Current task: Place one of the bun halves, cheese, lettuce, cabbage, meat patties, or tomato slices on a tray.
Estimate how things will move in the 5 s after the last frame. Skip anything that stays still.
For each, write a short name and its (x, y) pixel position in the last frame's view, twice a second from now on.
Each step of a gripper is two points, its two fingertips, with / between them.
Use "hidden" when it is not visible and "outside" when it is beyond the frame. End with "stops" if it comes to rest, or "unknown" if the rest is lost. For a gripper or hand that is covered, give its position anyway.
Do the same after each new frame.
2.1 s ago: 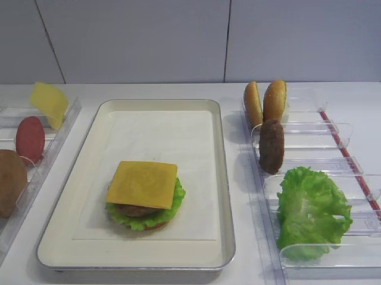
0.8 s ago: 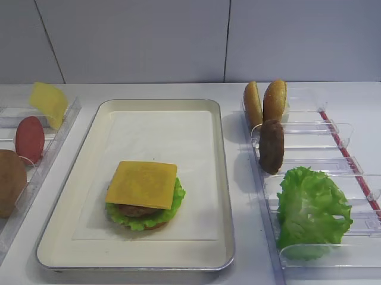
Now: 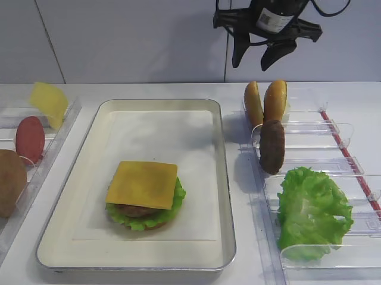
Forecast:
sesame top bun: (253, 105) (253, 105) (253, 105) (238, 107) (213, 111) (188, 114) (156, 133) (123, 156) (122, 159) (130, 157) (129, 163)
robot's right gripper: (239, 63)/(263, 65) (241, 82)/(264, 83) (243, 91)/(258, 92) (242, 66)/(254, 67) (214, 6)/(226, 13) (187, 58)/(201, 65) (97, 99)/(112, 107) (101, 128)/(112, 137) (127, 136)/(138, 142) (132, 138)/(142, 144) (132, 143)/(143, 149)

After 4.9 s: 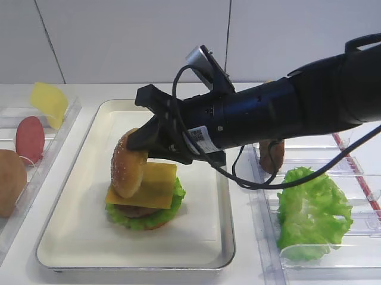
sesame top bun: (129, 163) (131, 164) (133, 164) (136, 168) (138, 172) (135, 173) (134, 174) (133, 177) stops
robot's right gripper: (132, 143)/(142, 149) (136, 146)/(147, 151) (140, 147)/(151, 152) (146, 148)/(161, 154) (154, 155)/(172, 160) (150, 158)/(168, 164) (149, 157)/(168, 164) (148, 163)/(168, 170) (152, 153)/(172, 158) (182, 148)/(205, 147) (230, 129)/(254, 124)

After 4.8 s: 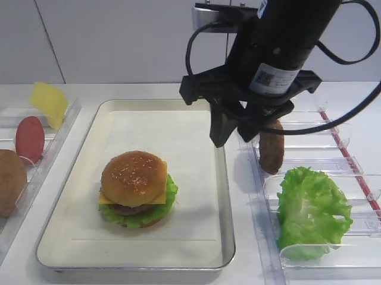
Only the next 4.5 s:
robot's right gripper: (216, 138)/(240, 134) (267, 95)/(293, 88) outside outside outside outside outside stops

